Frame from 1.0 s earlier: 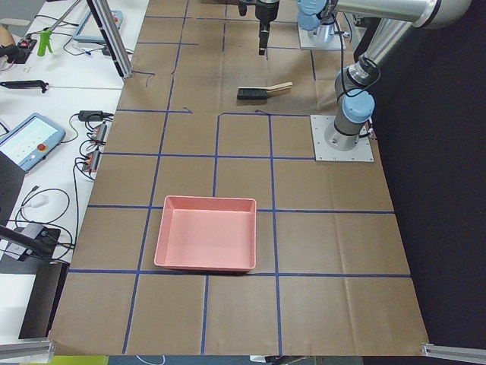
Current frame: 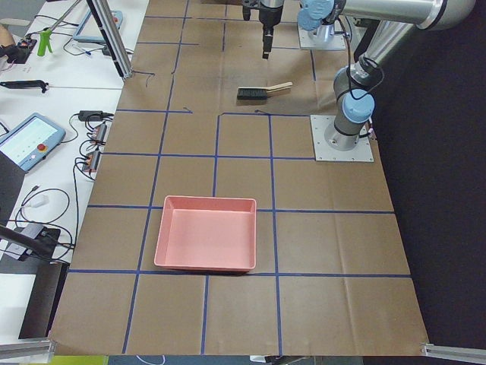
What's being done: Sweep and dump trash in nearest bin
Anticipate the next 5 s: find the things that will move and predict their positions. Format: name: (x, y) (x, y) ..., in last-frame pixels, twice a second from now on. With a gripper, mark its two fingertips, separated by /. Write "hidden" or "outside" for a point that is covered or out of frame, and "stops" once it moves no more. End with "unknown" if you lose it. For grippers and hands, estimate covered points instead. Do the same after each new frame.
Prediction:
beige dustpan: hidden hidden hidden hidden hidden hidden hidden (202, 14) (197, 29) (194, 47) (195, 61)
robot's left gripper: (264, 60)/(263, 46) (256, 64)/(255, 50) (246, 62)/(246, 49) stops
robot's right gripper: outside outside outside outside outside outside outside (226, 6)/(224, 3) (218, 29)/(216, 26) (213, 59)/(212, 55) (215, 67)/(214, 63)

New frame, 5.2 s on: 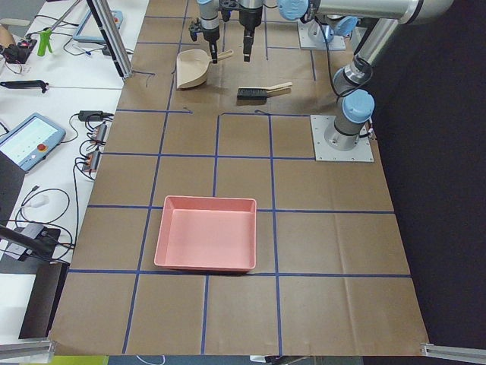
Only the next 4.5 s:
robot's right gripper: (215, 68)/(214, 64) (214, 69)/(214, 65) (212, 69)/(212, 66) (212, 71)/(211, 64) (208, 62)/(208, 51) (216, 27)/(214, 18) outside outside stops

